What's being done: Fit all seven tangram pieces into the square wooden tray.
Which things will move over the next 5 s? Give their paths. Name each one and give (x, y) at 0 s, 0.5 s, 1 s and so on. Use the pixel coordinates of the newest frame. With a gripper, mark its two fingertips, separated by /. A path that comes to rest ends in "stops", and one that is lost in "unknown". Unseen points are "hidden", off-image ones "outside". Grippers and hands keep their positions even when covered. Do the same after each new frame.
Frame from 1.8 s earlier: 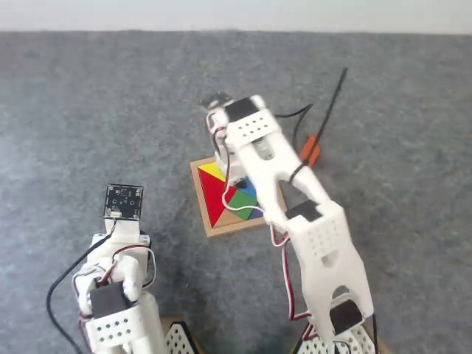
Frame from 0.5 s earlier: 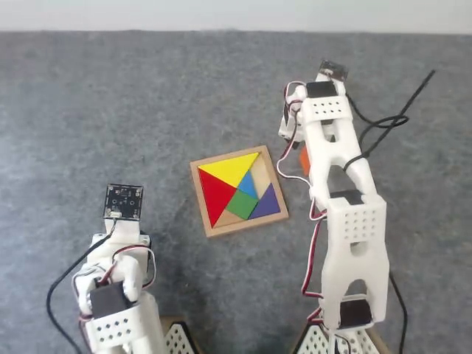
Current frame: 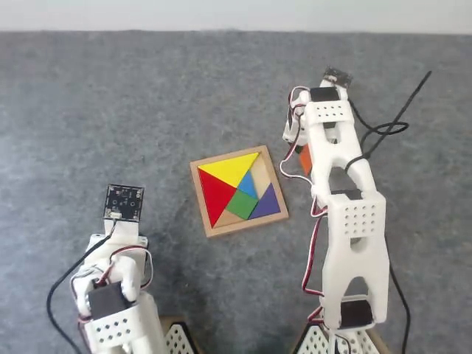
orange parallelogram tangram piece: (308, 159) (309, 155) (303, 152) (289, 159) (274, 166) (262, 172) hidden hidden hidden hidden hidden
right gripper: (299, 150)/(321, 159) (303, 144)/(321, 153) (299, 136)/(316, 145) (282, 150)/(300, 152) (266, 163)/(283, 159) (253, 172)/(270, 163) (255, 167)/(270, 158) (258, 163)/(271, 153) (258, 170)/(271, 157) stops

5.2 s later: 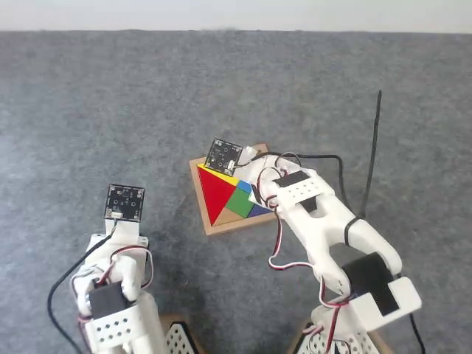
orange parallelogram tangram piece: hidden hidden hidden (256, 158) (249, 157) (253, 164) (259, 174) stops
right gripper: (258, 173)/(271, 159) (260, 170)/(271, 160) (262, 167)/(271, 161) (257, 164)/(264, 162) (247, 163)/(258, 160) (254, 163)/(270, 158) (271, 162)/(287, 155) (312, 194)/(328, 191) (353, 226)/(369, 226) (354, 231)/(367, 231) (356, 236)/(365, 236)

